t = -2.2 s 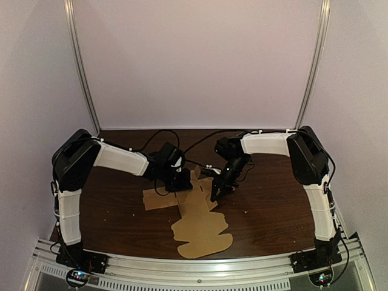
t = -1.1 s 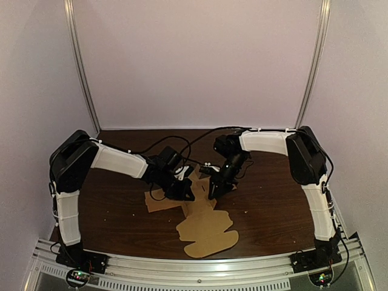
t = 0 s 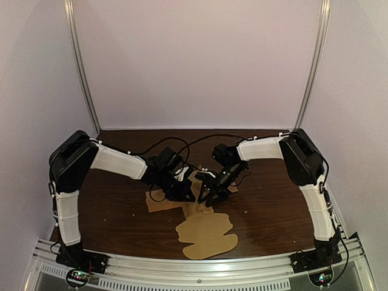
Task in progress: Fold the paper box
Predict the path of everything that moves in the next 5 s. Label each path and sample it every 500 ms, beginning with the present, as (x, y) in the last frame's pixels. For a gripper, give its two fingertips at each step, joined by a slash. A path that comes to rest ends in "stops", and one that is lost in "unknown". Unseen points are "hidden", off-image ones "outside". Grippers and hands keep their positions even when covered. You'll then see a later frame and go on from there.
left gripper: (195, 200)/(194, 202) (182, 186)/(181, 188) (181, 207)/(179, 209) (190, 210)/(189, 212) (193, 210)/(192, 212) (194, 211)/(193, 212) (195, 211)/(193, 212) (195, 211)/(194, 213) (196, 211)/(195, 213) (196, 210)/(195, 212) (193, 197)/(192, 199)
right gripper: (198, 202)/(207, 206) (198, 202)/(207, 206) (198, 202)/(207, 206) (198, 202)/(207, 206) (199, 202)/(207, 206) (200, 203)/(208, 207) (201, 204)/(209, 208) (206, 209)/(211, 212) (208, 214)/(210, 216) (209, 214)/(212, 216) (217, 189)/(221, 192)

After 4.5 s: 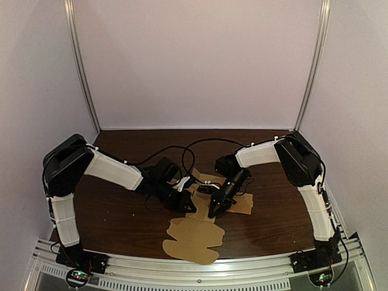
brown cardboard box: (200, 216) (199, 214) (198, 213) (198, 212) (198, 207) (199, 204) (197, 205) (195, 204) (193, 202) (192, 195) (191, 187)
left gripper: (196, 211)/(195, 213) (194, 198)/(192, 200) (191, 186)/(189, 188) (188, 173)/(186, 176) (194, 166)/(193, 168) (199, 160)/(198, 163) (199, 162)/(198, 164) (197, 159)/(196, 162) (194, 154)/(193, 156) (196, 149)/(195, 151) (199, 143)/(197, 145)
right gripper: (209, 216)/(211, 218) (216, 192)/(220, 194) (223, 167)/(229, 170) (231, 142)/(237, 145) (232, 137)/(235, 139) (231, 135)/(232, 138) (224, 155)/(226, 157) (219, 162)/(221, 164) (215, 165)/(217, 166) (215, 157)/(217, 159) (215, 148)/(217, 150)

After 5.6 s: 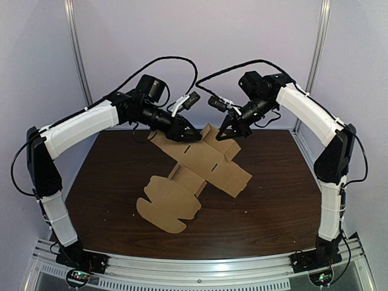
brown cardboard box: (190, 178) (190, 177) (189, 176) (189, 176) (191, 178) (194, 180) (198, 183) (206, 188) (227, 199) (226, 196) (217, 187)
left gripper: (202, 137)/(201, 139) (202, 135)/(201, 137) (203, 133)/(202, 135) (203, 132)/(202, 133) (202, 133)/(201, 135) (174, 138)/(173, 141) (176, 145)/(175, 148) (189, 154)/(188, 156) (177, 156)/(176, 159) (166, 167)/(165, 169) (183, 159)/(182, 161)
right gripper: (216, 138)/(218, 141) (215, 139)/(217, 141) (215, 139)/(216, 142) (214, 140)/(216, 143) (214, 141)/(216, 143) (215, 142)/(217, 144) (217, 144)/(219, 146) (222, 148)/(224, 150) (232, 161)/(234, 162) (231, 163)/(233, 164) (226, 157)/(228, 158)

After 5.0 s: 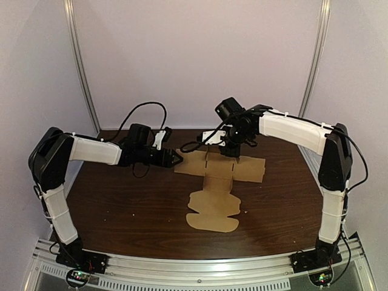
brown cardboard box: (217, 187) (217, 190) (218, 194) (218, 197) (219, 197) (219, 196) (219, 195) stops
left gripper: (183, 159)/(182, 161) (183, 164)/(182, 166) (183, 168)/(182, 171) (182, 172)/(182, 174) (182, 172)/(182, 174) (183, 171)/(182, 173) (183, 170)/(182, 172) (179, 170)/(178, 172) (174, 170)/(173, 172) (169, 170)/(168, 172) (173, 175)/(172, 177)
right gripper: (226, 157)/(228, 158) (228, 159)/(230, 160) (230, 161)/(231, 162) (232, 163)/(234, 164) (232, 163)/(234, 164) (231, 160)/(233, 162) (230, 156)/(233, 158) (229, 161)/(231, 163) (227, 167)/(230, 168) (226, 173)/(228, 174) (223, 177)/(225, 178)

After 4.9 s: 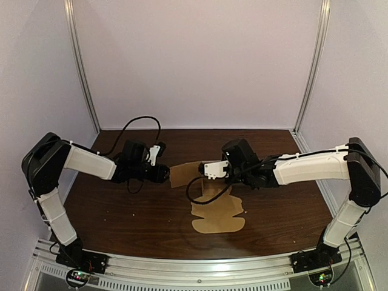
brown cardboard box: (216, 193) (217, 195) (219, 197) (222, 198) stops
left gripper: (171, 173)/(170, 175) (181, 182)/(180, 184) (185, 193)/(184, 195) (198, 194)/(197, 196) (202, 196)/(201, 198) (206, 196)/(205, 197) (208, 192)/(207, 194) (210, 187)/(209, 190) (212, 181)/(208, 189) (214, 177)/(210, 185) (217, 179)/(213, 184)
right gripper: (223, 176)/(226, 178) (221, 179)/(224, 180) (222, 181)/(224, 182) (223, 182)/(225, 183) (224, 182)/(226, 183) (225, 181)/(227, 182) (225, 181)/(228, 182) (226, 181)/(228, 182) (226, 180)/(229, 181) (227, 178)/(230, 180) (227, 164)/(229, 166)

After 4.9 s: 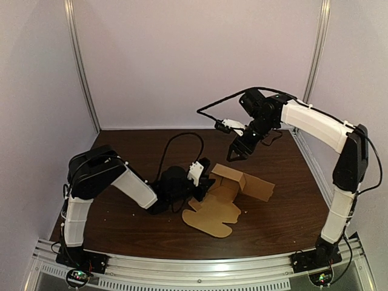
left gripper: (216, 179)/(212, 185) (221, 178)/(216, 183) (225, 182)/(221, 187) (222, 181)/(218, 186) (221, 181)/(217, 188) (220, 183)/(216, 191) (211, 181)/(206, 193) (198, 177)/(191, 194) (186, 173)/(176, 191) (184, 167)/(174, 186) (207, 188)/(193, 201)
right gripper: (227, 159)/(230, 161) (226, 175)/(227, 177) (228, 176)/(230, 178) (226, 175)/(228, 177) (224, 174)/(226, 176) (221, 173)/(223, 175) (228, 164)/(230, 166) (238, 152)/(240, 154) (247, 154)/(249, 157) (256, 161)/(261, 164) (263, 160)/(279, 169)

